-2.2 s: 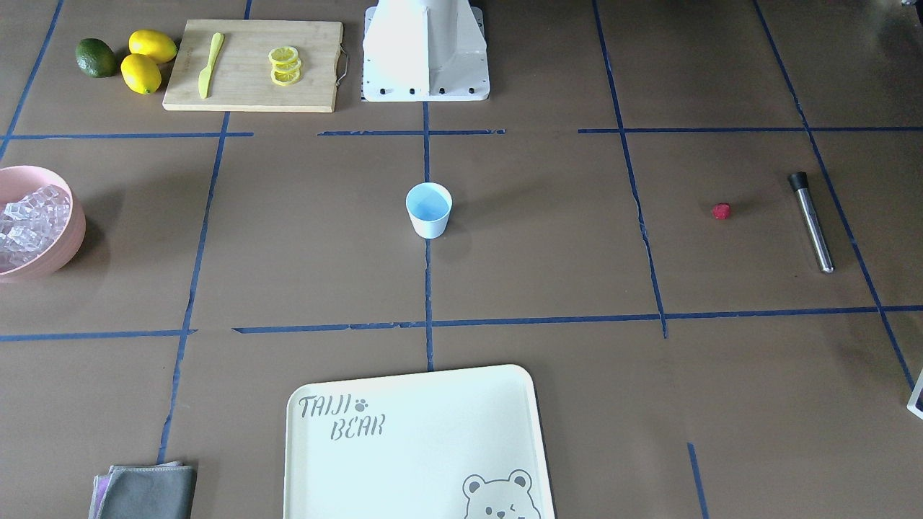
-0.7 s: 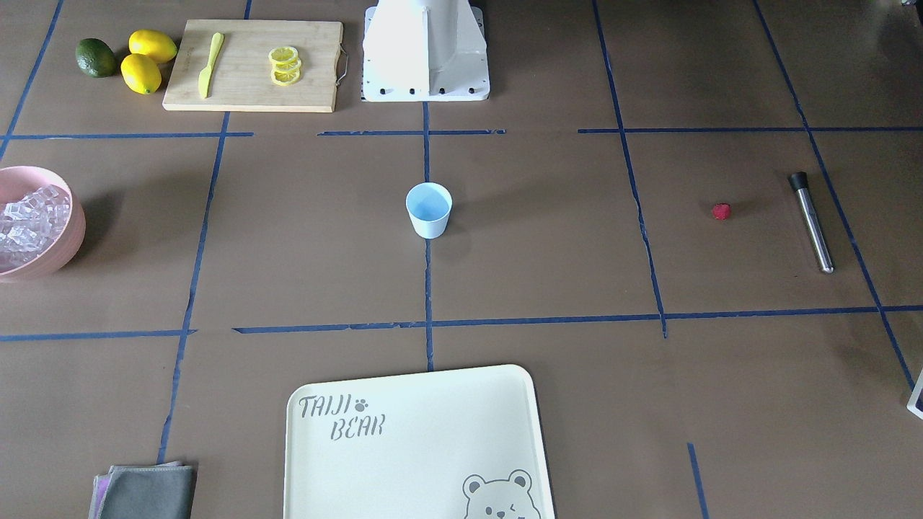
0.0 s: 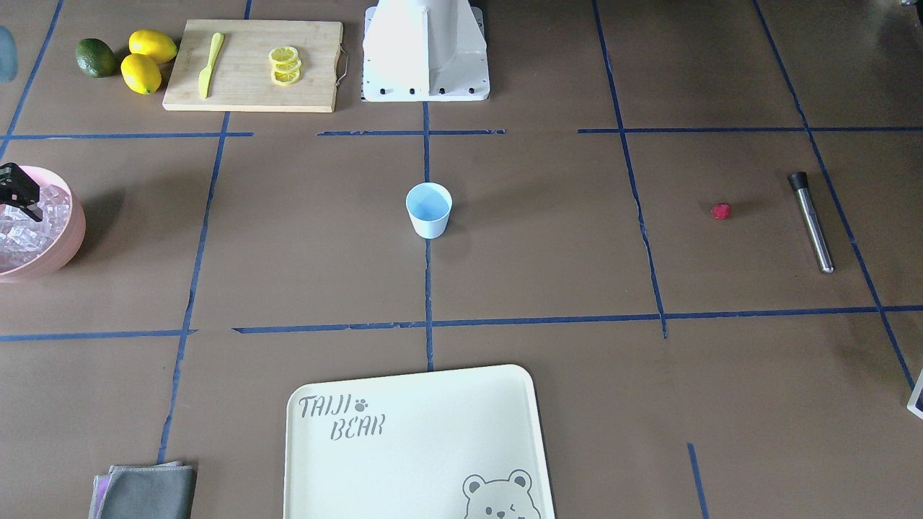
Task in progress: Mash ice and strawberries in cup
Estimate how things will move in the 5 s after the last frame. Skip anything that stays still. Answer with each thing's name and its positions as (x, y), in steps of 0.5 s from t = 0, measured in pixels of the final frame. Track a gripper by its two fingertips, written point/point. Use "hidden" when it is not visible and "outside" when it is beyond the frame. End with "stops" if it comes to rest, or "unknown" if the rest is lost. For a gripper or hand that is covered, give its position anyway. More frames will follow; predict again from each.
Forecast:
clear ice cube: (22, 234) (22, 234) (22, 234) (22, 234) (22, 234) (22, 234) (23, 231) (32, 213) (124, 201) (251, 193) (380, 185)
robot's right gripper: (40, 218)/outside (42, 224)/(6, 232) (41, 229)/(8, 236) (41, 234)/(9, 242) (40, 234)/(12, 240) (38, 233)/(14, 239) (36, 232)/(20, 236) (44, 213)/(27, 217) (130, 201)/(112, 204) (292, 193)/(276, 195) (392, 191)/(377, 190)

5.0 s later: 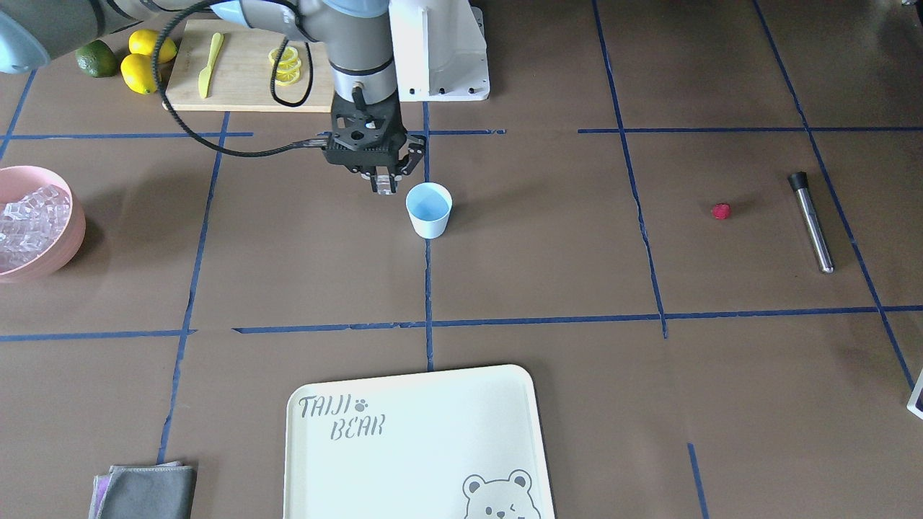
clear ice cube: (384, 185) (400, 195) (416, 206) (428, 215) stops
robot's right gripper: (393, 191)/(379, 190) (432, 198)/(419, 197) (442, 206)/(421, 204) (458, 205)/(406, 203) (405, 220)/(350, 220) (250, 203)/(188, 214) (88, 194)/(20, 210) (38, 179)/outside (33, 200)/outside (40, 207)/outside (47, 206)/outside

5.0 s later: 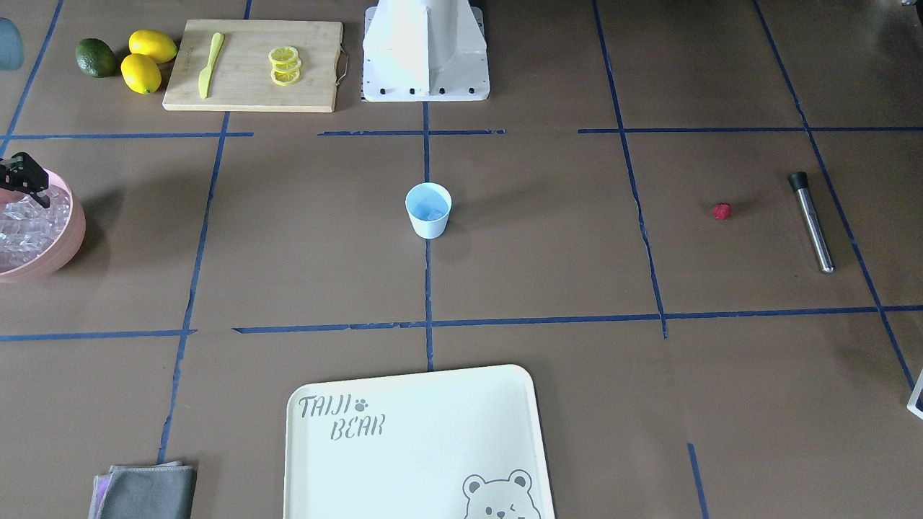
clear ice cube: (19, 211) (19, 211) (40, 202) (75, 187) (111, 173) (238, 174) (371, 180) (430, 199) (429, 204) (428, 209) (427, 213)
robot's right gripper: (47, 206)/outside (41, 208)/(5, 217) (33, 209)/(17, 213) (42, 186)/(25, 190) (107, 171)/(89, 174) (264, 172)/(246, 173) (387, 187)/(371, 186) (438, 206)/(423, 205) (440, 205)/(426, 205) (442, 203)/(422, 203) (461, 196)/(409, 195)

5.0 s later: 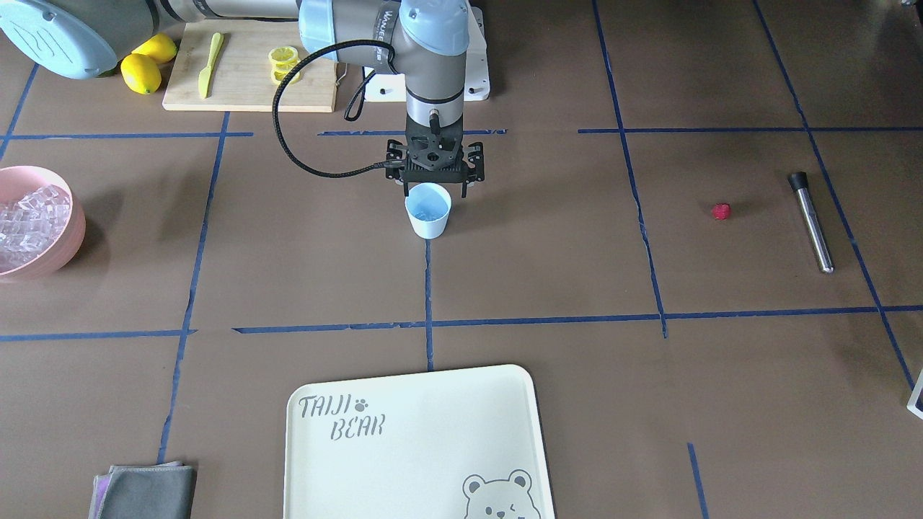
robot's right gripper: (461, 196)/(409, 195) (415, 199)/(361, 200) (258, 205)/(196, 216) (72, 194)/(0, 213) (19, 195)/outside (7, 210)/outside (19, 220)/outside (19, 224)/outside (17, 226)/outside (12, 228)/outside (14, 235)/outside

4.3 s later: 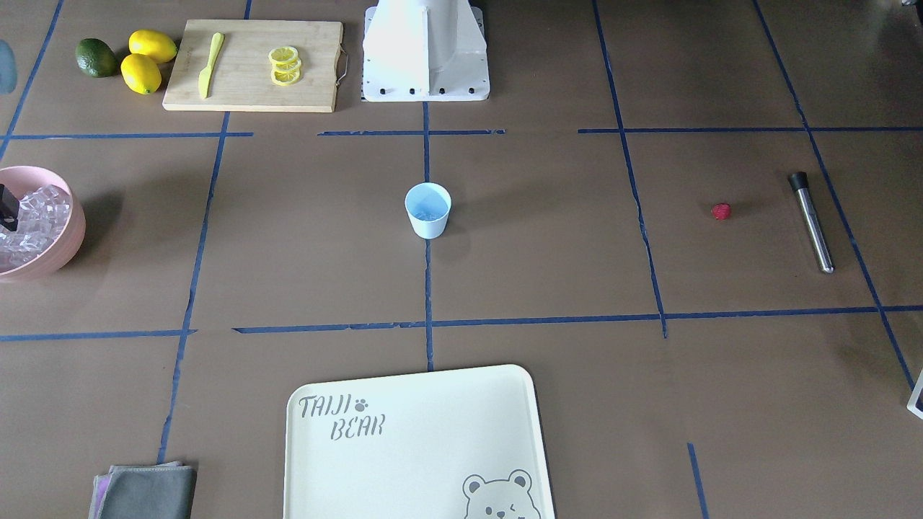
clear ice cube: hidden hidden hidden hidden hidden hidden hidden hidden (275, 186) (334, 189) (394, 192)
robot's right gripper: (14, 227)/outside (12, 231)/outside (15, 240)/outside (14, 239)/outside (4, 239)/outside (5, 236)/outside (31, 211)/(13, 213) (151, 202)/(133, 206) (307, 185)/(290, 187) (406, 174)/(390, 174) (438, 198)/(424, 199)

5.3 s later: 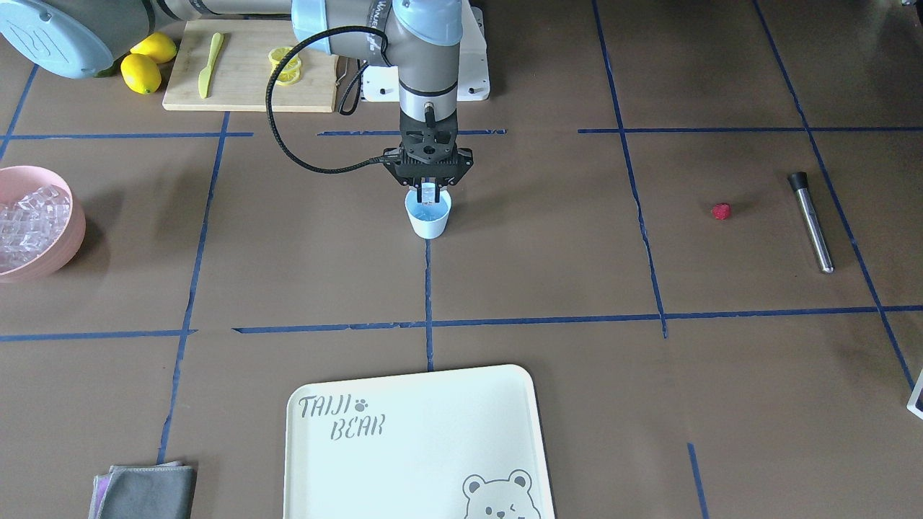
clear ice cube: (428, 193) (429, 199) (430, 205) stops
robot's left gripper: outside outside outside outside outside outside outside/(911, 220) (830, 235)/(780, 223) (767, 223)/(722, 215) (757, 216)/(713, 207) (746, 214)/(703, 206)
robot's right gripper: (435, 201)/(421, 201) (449, 196)/(410, 196) (439, 207)/(384, 208) (297, 245)/(235, 255) (97, 237)/(27, 257) outside outside outside stops

